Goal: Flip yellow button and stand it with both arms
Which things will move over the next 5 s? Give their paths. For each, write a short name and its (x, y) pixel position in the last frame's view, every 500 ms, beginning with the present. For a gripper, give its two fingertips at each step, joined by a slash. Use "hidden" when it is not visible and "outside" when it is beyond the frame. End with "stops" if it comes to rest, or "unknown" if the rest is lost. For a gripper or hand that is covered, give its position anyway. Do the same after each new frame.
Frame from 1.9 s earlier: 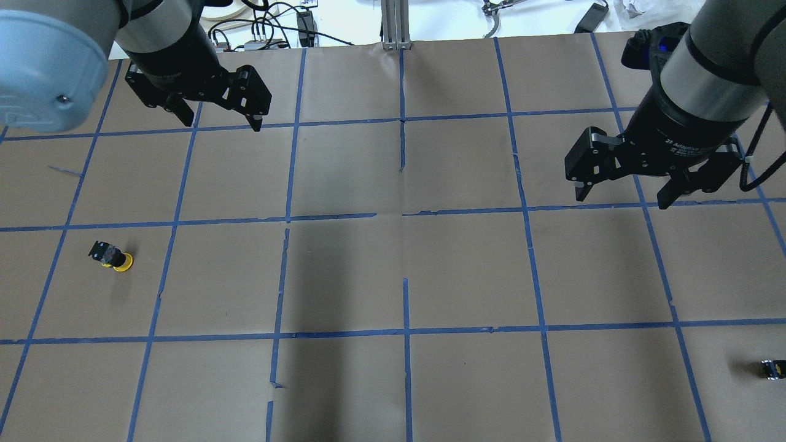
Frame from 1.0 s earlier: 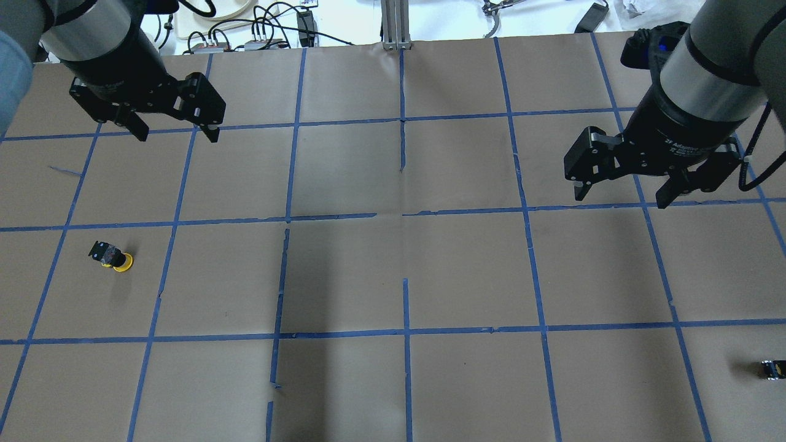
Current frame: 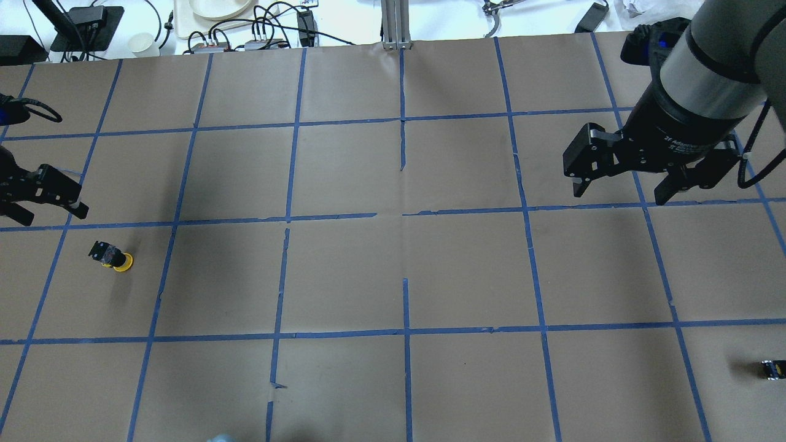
yellow push button: (112, 257) (112, 257) (112, 257) (112, 257) (112, 257) (112, 256) (115, 225) (167, 147) (297, 68) (348, 25) (374, 13)
robot's left gripper: (42, 218)/(91, 212) (57, 231)/(97, 237) (81, 239)/(116, 249) (94, 246)/(127, 256) (98, 248)/(129, 257) (105, 247)/(120, 252) (99, 224)/(112, 228) (154, 138)/(166, 138) (293, 65)/(305, 55) (342, 7)/outside (363, 10)/outside
robot's right gripper: (581, 191)/(656, 198) (580, 188)/(655, 196) (580, 188)/(656, 195) (579, 188)/(655, 196) (579, 188)/(655, 195) (579, 188)/(655, 195) (579, 188)/(654, 195) (575, 183)/(649, 192) (529, 161)/(591, 193) (524, 100)/(561, 164) (505, 35)/(516, 111)

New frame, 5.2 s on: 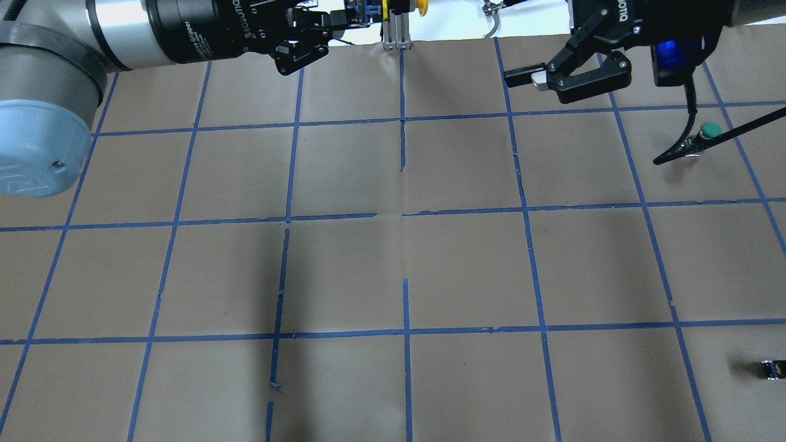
yellow push button: (387, 7) (412, 6) (419, 7) (424, 9) (428, 11) (434, 15) (436, 15) (461, 19) (519, 29) (553, 99) (606, 145)
robot's left gripper: (369, 16)/outside (393, 16)/outside (398, 15)/outside (401, 17)/outside (405, 19)/outside (413, 24)/outside (410, 38)/outside (401, 44)/outside (383, 41)/outside (328, 73)/(357, 22) (236, 124)/(292, 103)
robot's right gripper: (499, 5)/(501, 82) outside/(478, 50) outside/(452, 55) outside/(438, 60) outside/(431, 56) (428, 10)/(427, 40) (431, 9)/(429, 39) (452, 7)/(450, 36) (518, 27)/(517, 56) (551, 92)/(560, 119) (596, 141)/(616, 158)

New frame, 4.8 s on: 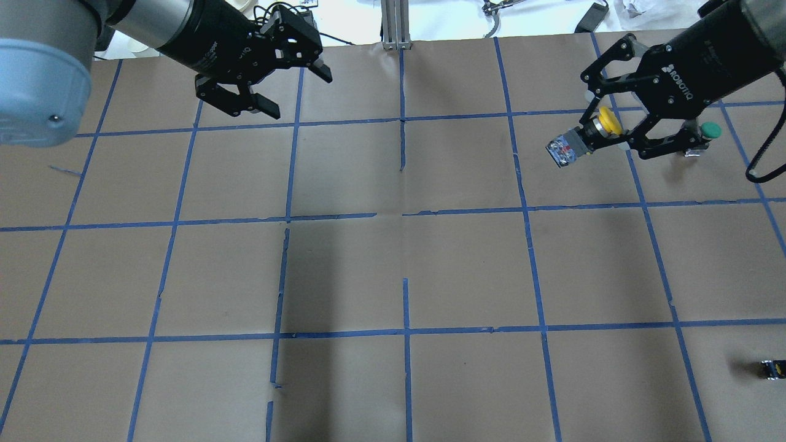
yellow push button: (585, 136) (647, 163) (691, 175) (732, 185) (754, 197) (749, 211) (743, 222) (736, 229) stops
robot's left gripper: (275, 114)/(322, 83) (166, 123)/(234, 119) (160, 124)/(226, 128) (179, 127)/(240, 125) (182, 134)/(241, 131) (182, 132)/(241, 129) (181, 129)/(241, 126) stops
robot's right gripper: (580, 127)/(597, 148) (634, 157)/(658, 163) (677, 160)/(697, 153) (735, 178)/(754, 170) (764, 187)/(785, 184) (754, 204)/(774, 202) (741, 215)/(761, 212) (738, 218)/(757, 216) (735, 221)/(753, 218) (738, 223)/(757, 220) (734, 224)/(764, 221)

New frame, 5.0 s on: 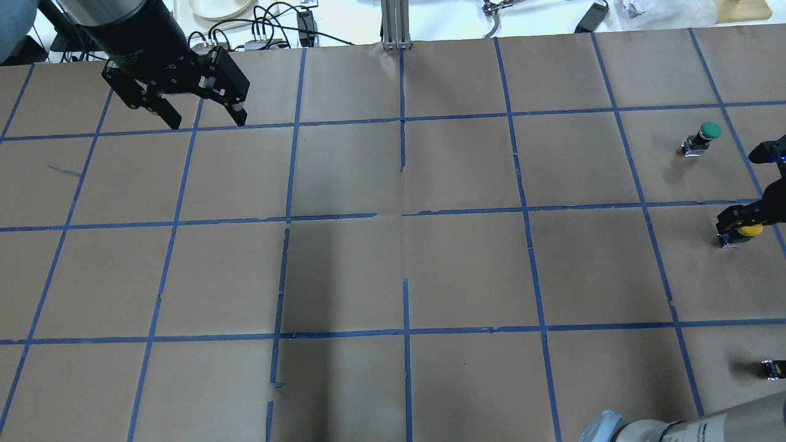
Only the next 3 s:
robot's right gripper: (735, 224)/(763, 221) (734, 224)/(771, 220) (753, 224)/outside (751, 217)/outside (676, 190)/(748, 199) (604, 180)/(681, 190) (564, 185)/(638, 192)

